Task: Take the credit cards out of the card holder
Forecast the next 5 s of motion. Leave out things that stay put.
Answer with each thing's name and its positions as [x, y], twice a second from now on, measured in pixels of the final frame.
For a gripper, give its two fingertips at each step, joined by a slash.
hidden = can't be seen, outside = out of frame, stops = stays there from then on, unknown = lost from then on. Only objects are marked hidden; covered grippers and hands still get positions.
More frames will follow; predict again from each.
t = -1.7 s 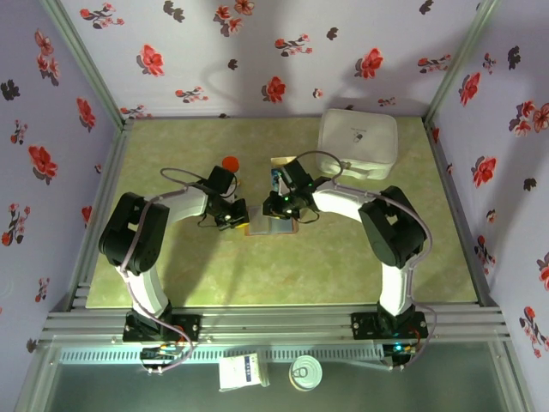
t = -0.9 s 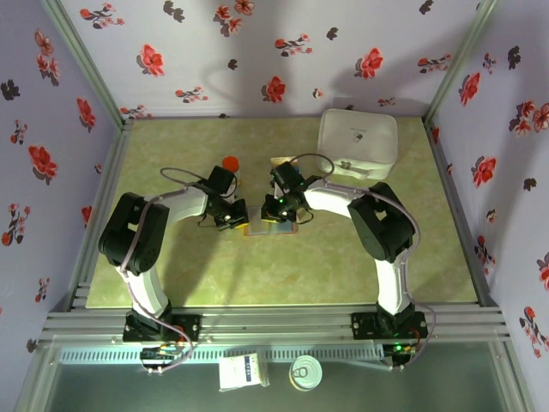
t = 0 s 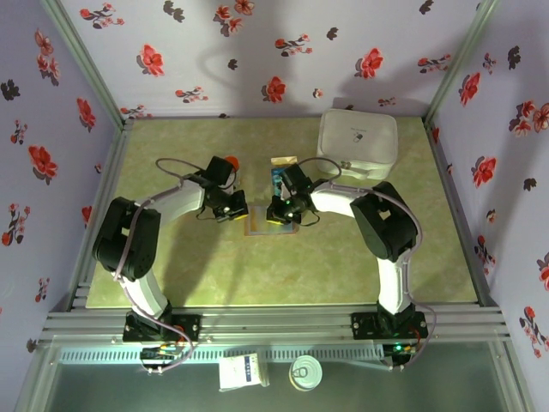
robot's left gripper: [245, 213]/[246, 213] [255, 213]/[260, 211] [258, 215]/[263, 213] [256, 215]/[262, 212] [259, 214]/[264, 212] [280, 208]/[289, 204] [285, 216]/[296, 212] [276, 204]/[286, 200] [258, 216]/[261, 215] [274, 214]/[275, 214] [281, 221]/[281, 221]
robot's right gripper: [267, 220]/[269, 221] [267, 220]/[270, 221] [267, 219]/[269, 220] [267, 220]/[269, 220] [269, 209]/[272, 210] [293, 195]/[296, 196] [297, 199]/[301, 200] [291, 203]/[295, 205] [274, 207]/[278, 208] [282, 206]/[289, 208] [285, 204]/[292, 206]

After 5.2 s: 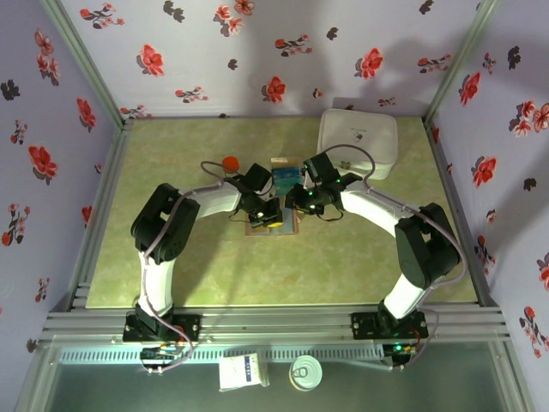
robot's left gripper: [281, 222]/[281, 221] [280, 214]/[280, 214] [253, 211]/[253, 211] [250, 216]/[250, 216] [249, 220]/[249, 220] [249, 220]/[249, 220] [248, 220]/[248, 220] [250, 215]/[250, 215] [254, 218]/[254, 218] stops
robot's right gripper: [286, 206]/[292, 208] [283, 206]/[290, 208] [269, 207]/[275, 208] [261, 214]/[266, 215] [260, 216]/[265, 218] [262, 218]/[266, 219] [265, 218]/[270, 219] stops

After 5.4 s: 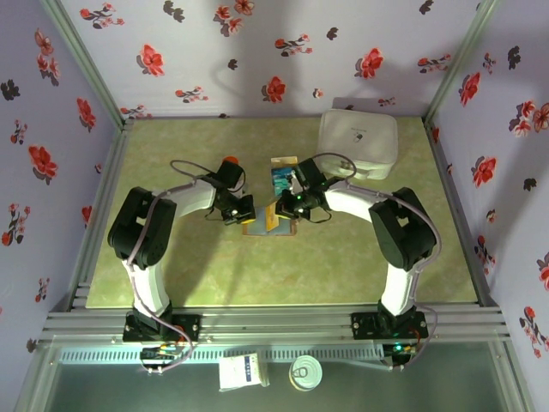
yellow credit card: [272, 216] [279, 218] [284, 219] [284, 199] [284, 180] [284, 161] stops
robot's left gripper: [252, 217]/[252, 217] [251, 217]/[251, 217] [250, 218]/[250, 218] [248, 220]/[248, 220] [243, 213]/[244, 213] [234, 218]/[234, 218] [231, 219]/[231, 219] [230, 218]/[230, 218] [230, 218]/[230, 218] [237, 219]/[237, 219] [242, 222]/[242, 222]
robot's right gripper: [275, 214]/[276, 214] [282, 216]/[282, 216] [288, 217]/[288, 218] [287, 205]/[287, 205] [296, 181]/[296, 180] [291, 161]/[291, 161] [286, 154]/[286, 153] [286, 159]/[286, 159] [286, 153]/[286, 148] [281, 157]/[286, 150] [265, 197]/[271, 196]

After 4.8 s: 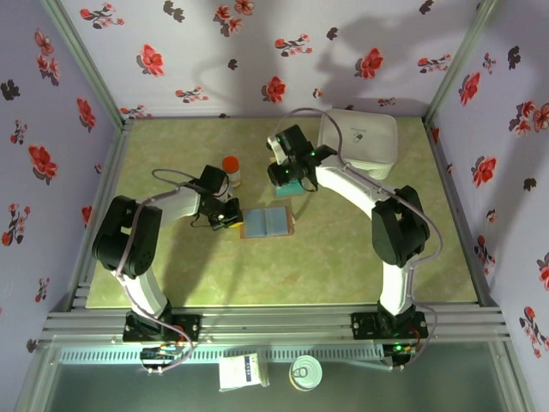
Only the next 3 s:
robot's left gripper: [241, 220]/[241, 220] [241, 222]/[241, 222] [241, 222]/[241, 222] [241, 222]/[241, 222] [239, 218]/[239, 218] [184, 195]/[213, 187] [142, 203]/[174, 198]
robot's right gripper: [271, 175]/[277, 173] [255, 213]/[260, 214] [248, 224]/[252, 225] [254, 224]/[260, 224] [257, 214]/[266, 215] [318, 189]/[347, 193] [368, 200]/[397, 204]

